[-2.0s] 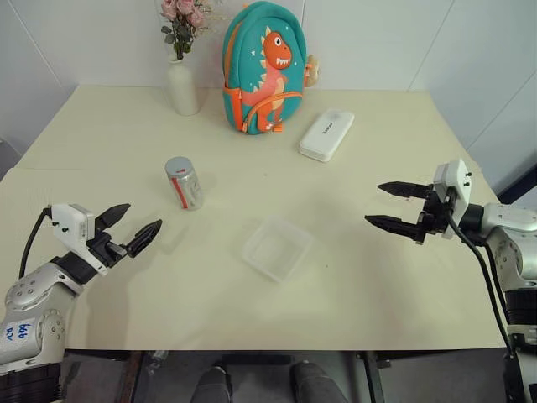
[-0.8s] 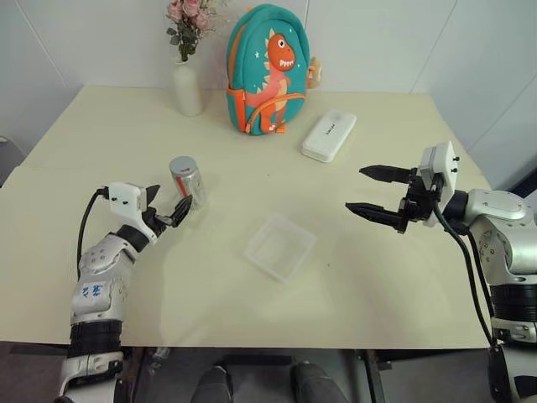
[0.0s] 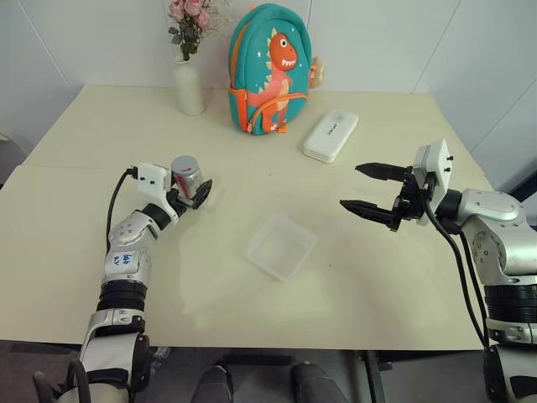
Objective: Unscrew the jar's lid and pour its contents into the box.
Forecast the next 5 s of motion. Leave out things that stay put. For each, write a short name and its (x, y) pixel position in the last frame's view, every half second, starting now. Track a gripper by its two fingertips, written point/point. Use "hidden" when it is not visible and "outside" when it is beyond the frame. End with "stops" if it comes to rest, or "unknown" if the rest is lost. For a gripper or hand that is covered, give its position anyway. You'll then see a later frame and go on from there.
silver jar with red stripe: (189, 185) (196, 184) (213, 185) (250, 188) (265, 196) (273, 206) (272, 205) (269, 213) (274, 229) stops
gray lid with red mark: (184, 165) (190, 164) (209, 164) (247, 164) (264, 171) (273, 181) (271, 181) (270, 186) (277, 203) stops
left gripper: (179, 170)/(211, 180) (186, 170)/(209, 177) (205, 169)/(225, 181) (245, 171)/(261, 188) (261, 177)/(274, 198) (268, 186)/(279, 209) (267, 185)/(279, 208) (265, 191)/(278, 217) (271, 205)/(284, 234) stops
right gripper: (355, 168)/(339, 201) (355, 167)/(339, 201) (332, 153)/(310, 184) (290, 147)/(263, 173) (278, 151)/(250, 176) (274, 160)/(246, 186) (269, 166)/(251, 188) (263, 171)/(250, 198) (263, 189)/(261, 222) (260, 185)/(259, 222) (255, 175)/(249, 221)

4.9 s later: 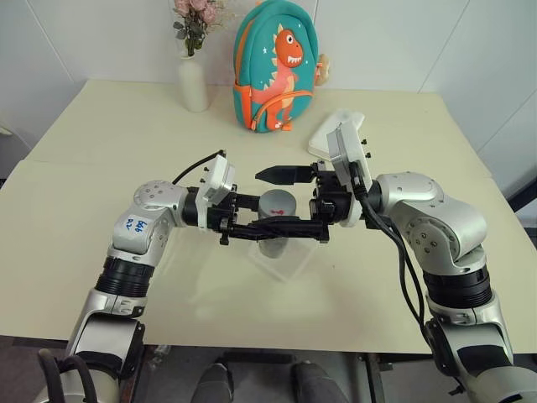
silver jar with red stripe: (274, 228) (281, 222) (278, 223) (278, 223) (278, 223) (280, 224) (277, 222) (274, 220) (274, 220) (280, 221) (284, 222)
right gripper: (255, 176)/(251, 223) (254, 172)/(243, 214) (259, 171)/(248, 214) (260, 172)/(249, 214) (261, 173)/(250, 215) (261, 173)/(248, 214) (278, 172)/(265, 212) (296, 170)/(281, 210) (301, 168)/(287, 209) (277, 170)/(263, 212) (261, 170)/(246, 210)

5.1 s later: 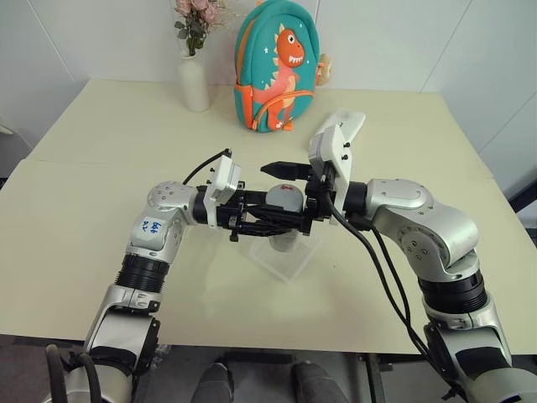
silver jar with red stripe: (284, 222) (284, 222) (279, 220) (277, 221) (275, 221) (273, 223) (275, 224) (279, 223) (279, 222) stops
gray lid with red mark: (284, 199) (284, 198) (280, 196) (279, 198) (276, 199) (274, 202) (276, 203) (280, 202) (281, 201) (282, 200) (282, 194)
left gripper: (280, 200)/(292, 229) (280, 200)/(292, 228) (276, 198)/(289, 226) (275, 199)/(287, 227) (272, 200)/(284, 228) (269, 202)/(282, 230) (272, 203)/(284, 231) (276, 201)/(288, 231) (277, 201)/(288, 230) (277, 200)/(289, 229) (277, 196)/(289, 225)
right gripper: (260, 169)/(245, 208) (267, 170)/(253, 210) (275, 170)/(262, 211) (280, 172)/(268, 214) (296, 175)/(283, 216) (308, 170)/(294, 210) (291, 165)/(276, 206) (273, 169)/(257, 208) (268, 175)/(252, 215) (267, 175)/(252, 213) (264, 177)/(254, 205)

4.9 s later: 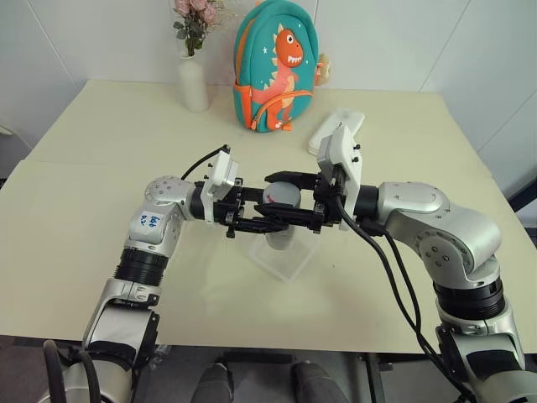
silver jar with red stripe: (280, 220) (280, 214) (268, 198) (255, 181) (248, 174) (253, 173) (262, 172) (304, 184) (300, 186) (322, 184) (318, 196)
gray lid with red mark: (282, 196) (281, 187) (334, 182) (387, 176) (387, 221) (385, 239) (383, 253) stops
left gripper: (277, 197)/(289, 226) (276, 191)/(289, 220) (264, 177)/(277, 204) (252, 164)/(266, 188) (245, 157)/(259, 181) (251, 157)/(262, 183) (265, 157)/(272, 185) (320, 177)/(304, 198) (314, 192)/(305, 199) (333, 197)/(321, 193) (322, 215)/(314, 199)
right gripper: (264, 179)/(254, 207) (261, 171)/(253, 199) (319, 167)/(305, 189) (377, 162)/(357, 180) (383, 208)/(367, 229) (387, 225)/(375, 257) (398, 242)/(391, 283) (399, 243)/(389, 285) (391, 238)/(378, 275) (394, 233)/(380, 270) (388, 228)/(374, 264)

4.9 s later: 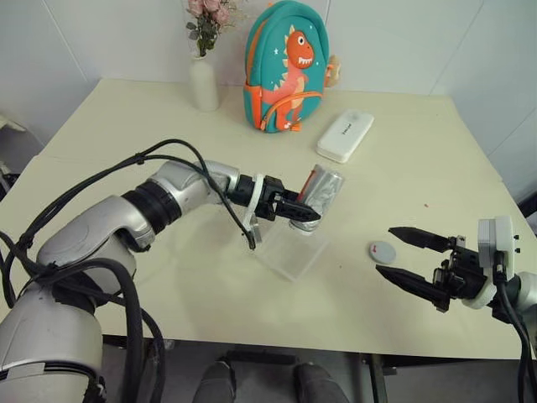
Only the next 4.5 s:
silver jar with red stripe: (317, 198) (320, 186) (315, 201) (313, 189) (300, 158) (241, 123) (229, 176) (225, 200) (222, 205) (216, 206)
left gripper: (321, 217)/(313, 201) (323, 207)/(317, 191) (318, 220)/(312, 203) (318, 206)/(311, 192) (310, 168)/(302, 166) (236, 107)/(256, 128) (223, 163)/(241, 176) (215, 184)/(236, 203) (210, 197)/(227, 225) (203, 207)/(215, 237)
right gripper: (388, 230)/(375, 266) (384, 221)/(372, 257) (380, 222)/(369, 259) (380, 223)/(368, 259) (379, 225)/(368, 261) (381, 221)/(370, 256) (376, 218)/(367, 252) stops

